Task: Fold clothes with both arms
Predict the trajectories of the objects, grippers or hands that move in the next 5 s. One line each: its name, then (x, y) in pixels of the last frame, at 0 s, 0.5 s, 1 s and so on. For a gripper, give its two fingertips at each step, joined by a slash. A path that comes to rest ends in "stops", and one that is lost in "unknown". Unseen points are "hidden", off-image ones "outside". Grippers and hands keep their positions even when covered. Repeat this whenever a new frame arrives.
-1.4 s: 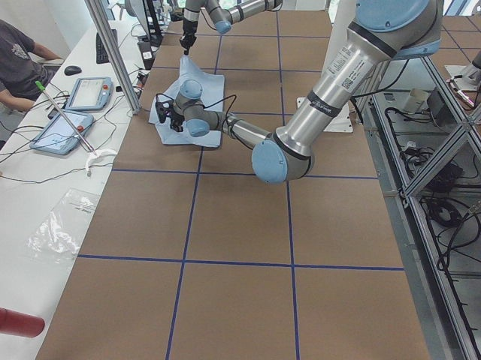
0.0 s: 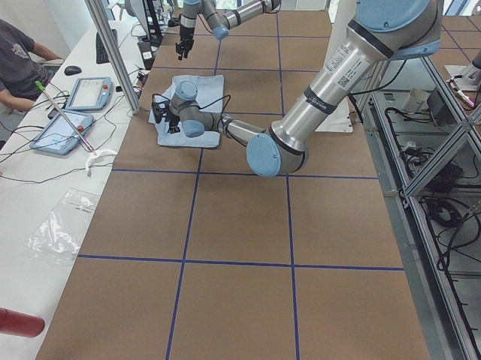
light blue shirt: (189, 110) (189, 110) (189, 110) (189, 110) (189, 110) (189, 110) (189, 110) (202, 102) (218, 92) (237, 87) (258, 85)
robot's left gripper: (169, 131)/(167, 122) (171, 133)/(167, 116) (172, 129)/(168, 112) (173, 128)/(168, 110) (173, 127)/(169, 110) (174, 126)/(169, 109) (173, 126)/(169, 109) (174, 123)/(170, 105) (175, 121)/(171, 103) (177, 122)/(172, 105) (181, 122)/(176, 104)
robot's right gripper: (181, 61)/(185, 59) (189, 65)/(196, 61) (207, 73)/(213, 69) (214, 80)/(220, 74) (216, 80)/(221, 75) (217, 81)/(221, 76) (219, 78)/(219, 78) (224, 69)/(224, 69) (250, 53)/(250, 53) (291, 52)/(291, 52) (316, 56)/(315, 55)

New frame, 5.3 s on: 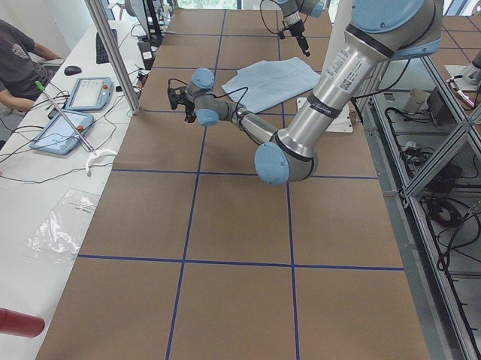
light blue shirt: (271, 84) (271, 84) (271, 84) (271, 84) (271, 84) (271, 84) (271, 84) (268, 86) (261, 90) (251, 94) (239, 99)
robot's left gripper: (185, 120)/(181, 103) (214, 112)/(210, 95) (247, 109)/(241, 94) (251, 116)/(245, 102) (251, 115)/(246, 102) (253, 116)/(248, 104) (253, 115)/(249, 106) (251, 109)/(251, 109) (234, 110)/(234, 110) (207, 115)/(207, 115) (190, 114)/(190, 113)
robot's right gripper: (310, 57)/(307, 55) (278, 51)/(277, 50) (258, 42)/(259, 42) (256, 41)/(256, 42) (255, 41)/(255, 41) (254, 40)/(255, 41) (254, 40)/(255, 40) (253, 39)/(254, 40) (252, 39)/(253, 39) (249, 40)/(250, 39) (247, 41)/(249, 40)

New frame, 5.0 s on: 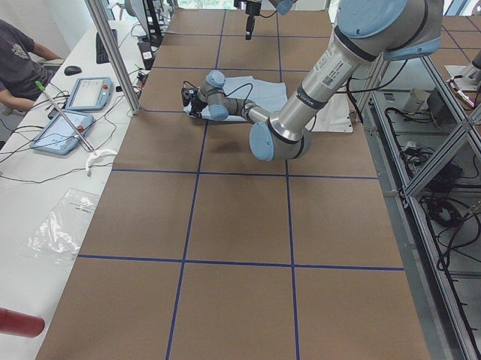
light blue shirt: (238, 99) (232, 101) (226, 103) (223, 104) stops
robot's left gripper: (189, 113)/(189, 112) (183, 113)/(183, 113) (175, 117)/(175, 117) (173, 117)/(173, 115) (174, 120)/(173, 107) (182, 117)/(181, 101) (217, 118)/(214, 102) (257, 122)/(250, 107) (279, 126)/(270, 113) (280, 128)/(272, 116) (276, 127)/(269, 117)

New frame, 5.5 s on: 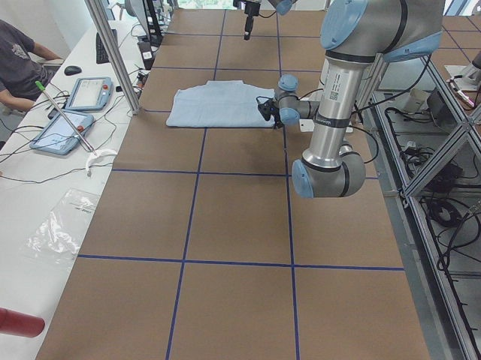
robot's left gripper: (275, 128)/(268, 118) (273, 126)/(268, 119) (271, 123)/(269, 121) (268, 121)/(268, 121) stops
robot's right gripper: (246, 41)/(247, 40) (246, 41)/(247, 40) (246, 40)/(247, 40) (246, 44)/(249, 43) (251, 61)/(256, 58) (259, 82)/(266, 75) (262, 94)/(269, 86) (265, 97)/(273, 89) (267, 98)/(274, 90) stops

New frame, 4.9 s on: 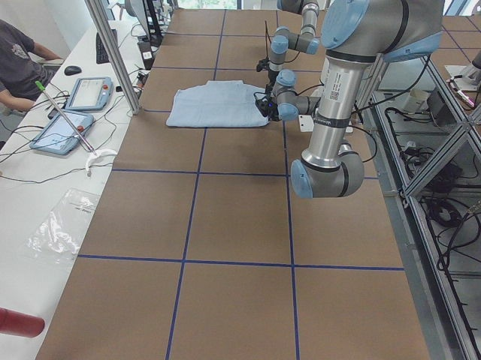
light blue shirt: (222, 105) (222, 105) (222, 105) (222, 105) (222, 105) (222, 105) (222, 105) (222, 104) (222, 104) (228, 104) (237, 105)
robot's left gripper: (269, 120)/(268, 120) (268, 120)/(268, 120) (268, 120)/(268, 120) (268, 120)/(268, 120) (268, 119)/(268, 119) (268, 120)/(268, 119) (268, 119)/(268, 119) (267, 117)/(267, 117) (269, 106)/(269, 105) (273, 101)/(273, 101) (283, 96)/(283, 95)
robot's right gripper: (269, 98)/(276, 90) (271, 99)/(278, 91) (271, 100)/(277, 91) (271, 99)/(276, 92) (271, 99)/(276, 93) (271, 98)/(274, 94) (271, 96)/(271, 96) (270, 93)/(270, 93) (267, 86)/(267, 86) (272, 79)/(272, 79) (282, 77)/(282, 76)

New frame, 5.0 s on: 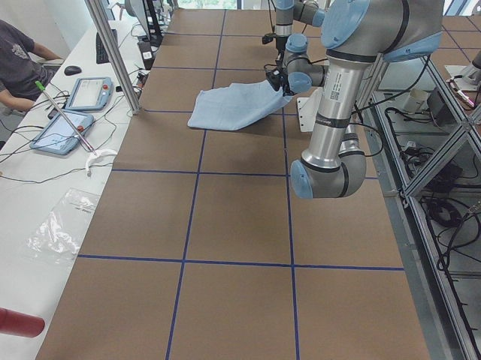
light blue shirt: (238, 105) (233, 106) (229, 107) (226, 107) (224, 107) stops
robot's left gripper: (284, 95)/(283, 95) (275, 100)/(275, 100) (248, 100)/(248, 100) (221, 106)/(221, 106) (207, 107)/(207, 107) (201, 111)/(201, 111) (199, 114)/(199, 113) (198, 116)/(198, 115) (198, 114)/(197, 112) (188, 122)/(181, 106) (189, 127)/(182, 111)
robot's right gripper: (282, 76)/(282, 76) (271, 78)/(271, 78) (252, 81)/(252, 81) (233, 78)/(233, 78) (219, 82)/(219, 82) (210, 87)/(210, 87) (208, 87)/(208, 87) (208, 87)/(208, 87) (207, 87)/(208, 87) (202, 86)/(208, 82) (208, 92)/(215, 86)

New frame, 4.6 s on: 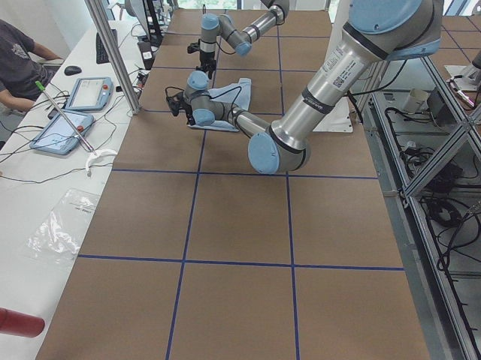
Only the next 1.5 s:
robot's left gripper: (188, 123)/(180, 107) (189, 130)/(182, 113) (189, 134)/(183, 117) (188, 135)/(182, 118)
robot's right gripper: (201, 85)/(209, 80) (211, 96)/(217, 89) (214, 105)/(215, 95) (208, 110)/(208, 100)

